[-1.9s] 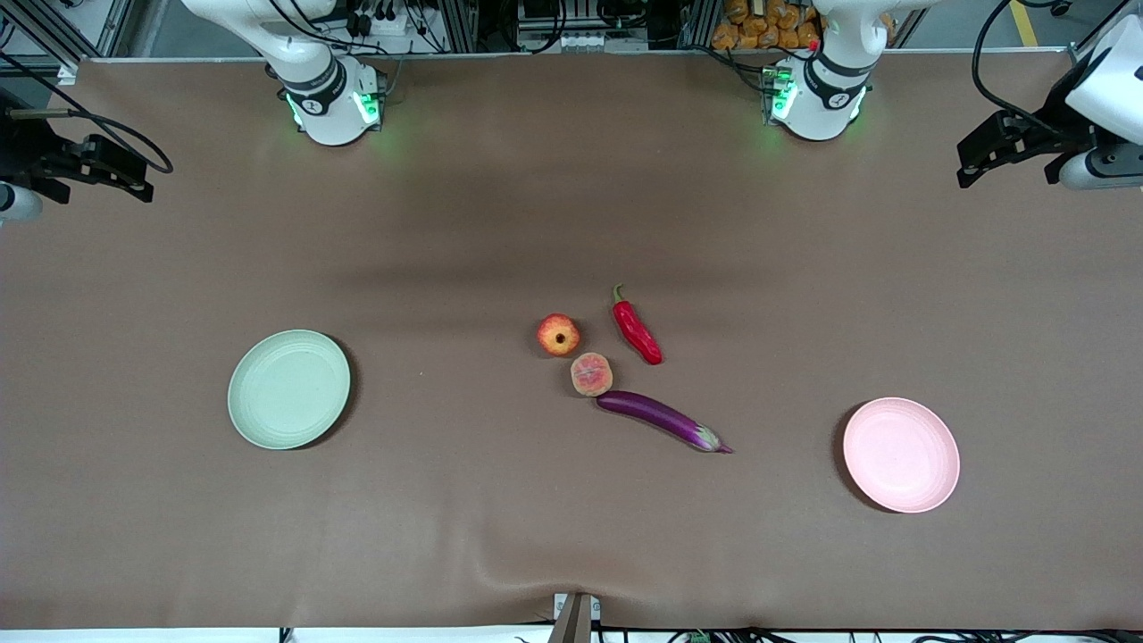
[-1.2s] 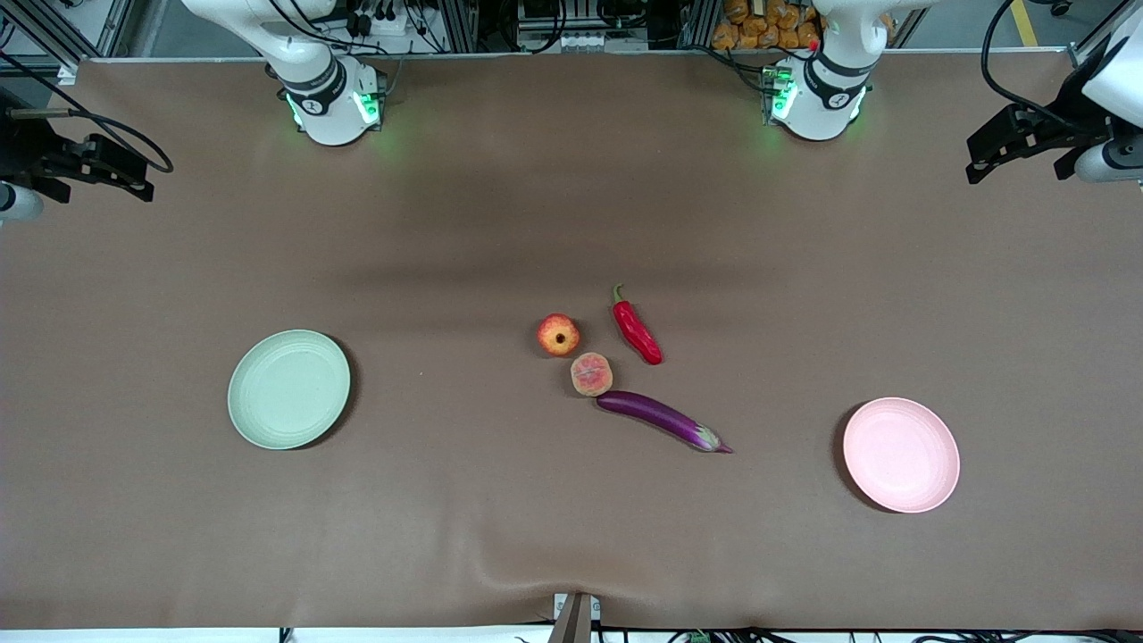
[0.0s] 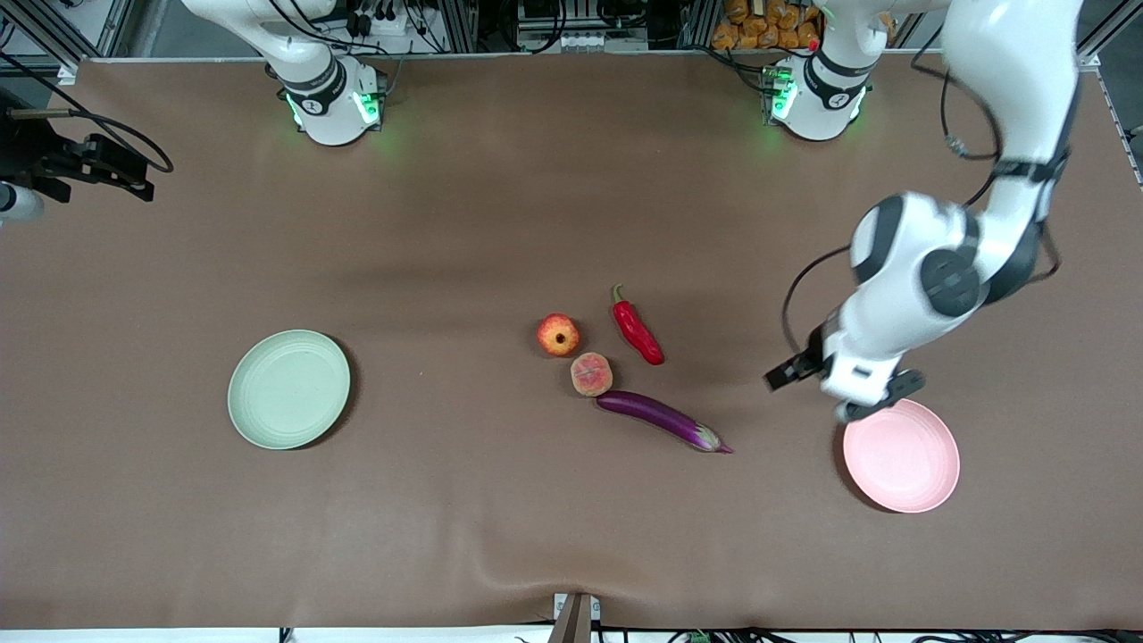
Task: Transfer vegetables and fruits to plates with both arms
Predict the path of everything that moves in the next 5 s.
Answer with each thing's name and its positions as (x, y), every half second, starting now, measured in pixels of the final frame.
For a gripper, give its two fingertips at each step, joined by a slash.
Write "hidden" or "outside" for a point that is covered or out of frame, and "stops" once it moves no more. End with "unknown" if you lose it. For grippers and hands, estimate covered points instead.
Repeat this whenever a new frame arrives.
purple eggplant: (663, 418) (663, 418) (663, 418) (700, 421) (823, 419) (906, 414) (923, 424) (918, 428) stops
red-orange pomegranate: (559, 334) (559, 334) (559, 334) (559, 334) (559, 334) (559, 334) (559, 334) (559, 334) (559, 334) (515, 343) (434, 355)
robot's left gripper: (772, 385)/(815, 361) (691, 436)/(720, 399) (659, 430)/(679, 394) (681, 435)/(691, 419) (826, 431)/(843, 420) (908, 424)/(927, 417) (925, 430)/(944, 425) (909, 435)/(939, 427) (875, 442)/(923, 429) (763, 424)/(805, 401) (671, 393)/(707, 364)
robot's right gripper: (74, 196)/(150, 194) (74, 196)/(150, 194) (74, 195)/(150, 193) (86, 206)/(160, 204) (131, 251)/(198, 248) (257, 289)/(316, 296) (434, 306)/(487, 318) (519, 322)/(566, 331) (536, 325)/(581, 333) (527, 336)/(565, 344) (418, 340)/(460, 354)

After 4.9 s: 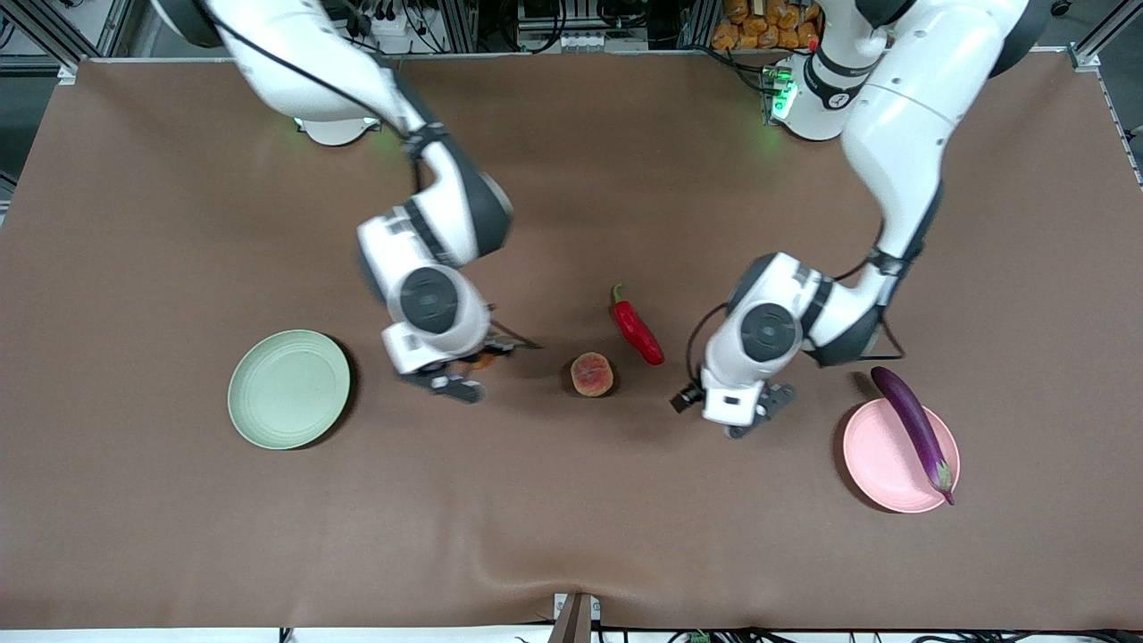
red-orange pomegranate: (471, 352) (319, 364) (280, 363) (276, 354) stops
red chili pepper: (636, 329) (636, 329) (636, 329) (636, 329) (691, 366) (805, 427) (883, 452) (879, 457) stops
pinkish peach: (591, 373) (591, 373) (591, 373) (591, 373) (591, 373) (591, 373) (591, 373) (591, 373) (591, 373) (580, 379) (511, 383)
robot's left gripper: (687, 402)/(724, 373) (650, 385)/(681, 354) (641, 376)/(672, 345) (631, 353)/(648, 335) (675, 373)/(686, 362) (804, 451)/(815, 439) (885, 473)/(898, 463) (879, 478)/(894, 468) (878, 491)/(916, 464) (907, 493)/(951, 466) (969, 405)/(1031, 382)
robot's right gripper: (458, 335)/(499, 348) (294, 357)/(337, 366) (256, 358)/(296, 364) (247, 350)/(295, 355) (211, 340)/(264, 343) (347, 320)/(392, 347) (502, 338)/(532, 376) (564, 355)/(592, 389) (581, 357)/(607, 390) (585, 363)/(608, 388) (519, 364)/(545, 395)

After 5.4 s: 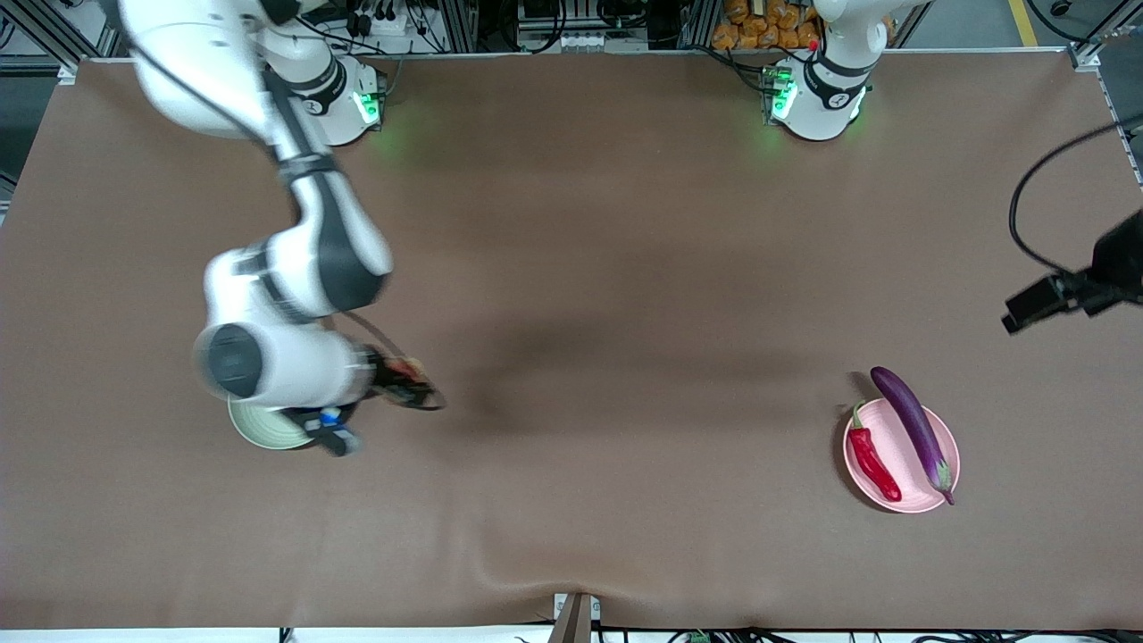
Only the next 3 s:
pinkish peach: (398, 377) (315, 380) (298, 386) stops
robot's left gripper: (1008, 327)/(1079, 310) (1018, 260)/(1092, 248) (1026, 248)/(1101, 235) (1037, 250)/(1110, 235) (1026, 251)/(1099, 238) (1015, 250)/(1089, 238) (1015, 249)/(1089, 237)
robot's right gripper: (384, 364)/(422, 388) (287, 368)/(324, 387) (283, 373)/(317, 391) (276, 378)/(318, 400) (223, 358)/(276, 381) (151, 285)/(216, 300) (87, 221)/(161, 219)

